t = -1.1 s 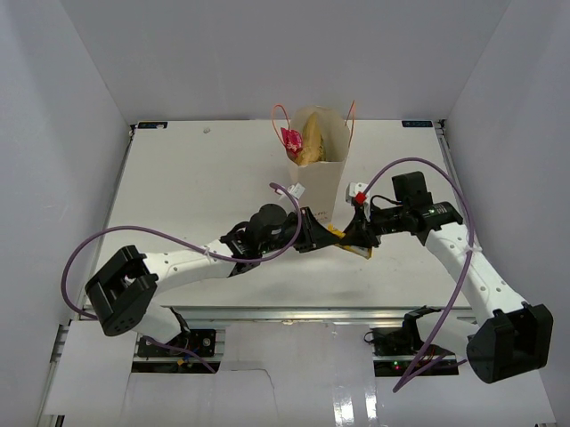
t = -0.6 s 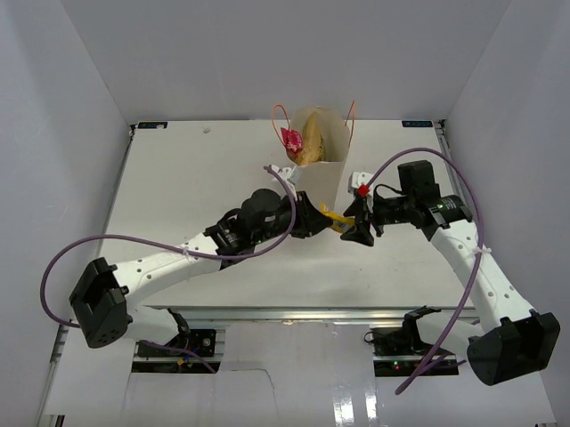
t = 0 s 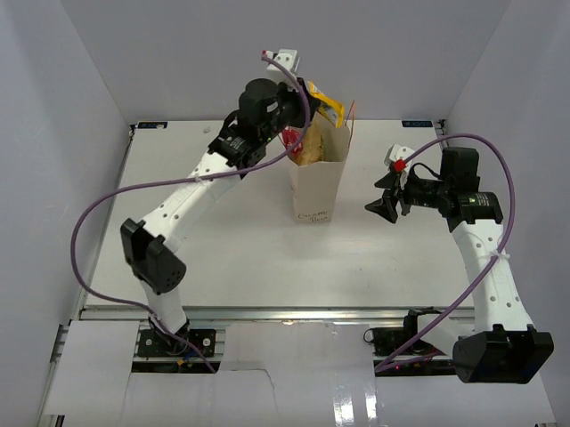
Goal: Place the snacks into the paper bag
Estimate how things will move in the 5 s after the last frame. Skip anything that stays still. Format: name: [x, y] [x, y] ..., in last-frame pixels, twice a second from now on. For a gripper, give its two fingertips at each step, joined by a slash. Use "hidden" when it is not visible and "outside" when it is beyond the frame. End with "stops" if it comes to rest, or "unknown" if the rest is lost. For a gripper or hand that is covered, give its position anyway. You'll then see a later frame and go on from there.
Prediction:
yellow snack packet: [326, 104] [333, 146] [334, 157] [334, 157] [334, 157] [334, 157] [334, 157] [334, 157] [334, 157] hidden hidden
green snack packet: hidden hidden hidden hidden hidden hidden [377, 91] [354, 53] [326, 112] [334, 144] [336, 151]
robot's left gripper: [315, 101]/[319, 102] [319, 124]/[328, 127] [299, 120]/[326, 127] [236, 176]/[265, 174] [242, 184]/[272, 181] [246, 184]/[275, 181] [244, 188]/[272, 186] [237, 205]/[263, 204] [235, 210]/[260, 208] [236, 212]/[261, 210] [228, 215]/[255, 213]
robot's right gripper: [365, 205]/[375, 184] [375, 182]/[391, 171] [360, 134]/[373, 138] [335, 131]/[342, 138] [333, 127]/[337, 134] [337, 131]/[337, 131] [373, 109]/[373, 109] [390, 43]/[391, 43] [338, 115]/[338, 114] [332, 126]/[354, 97] [406, 164]/[441, 155]

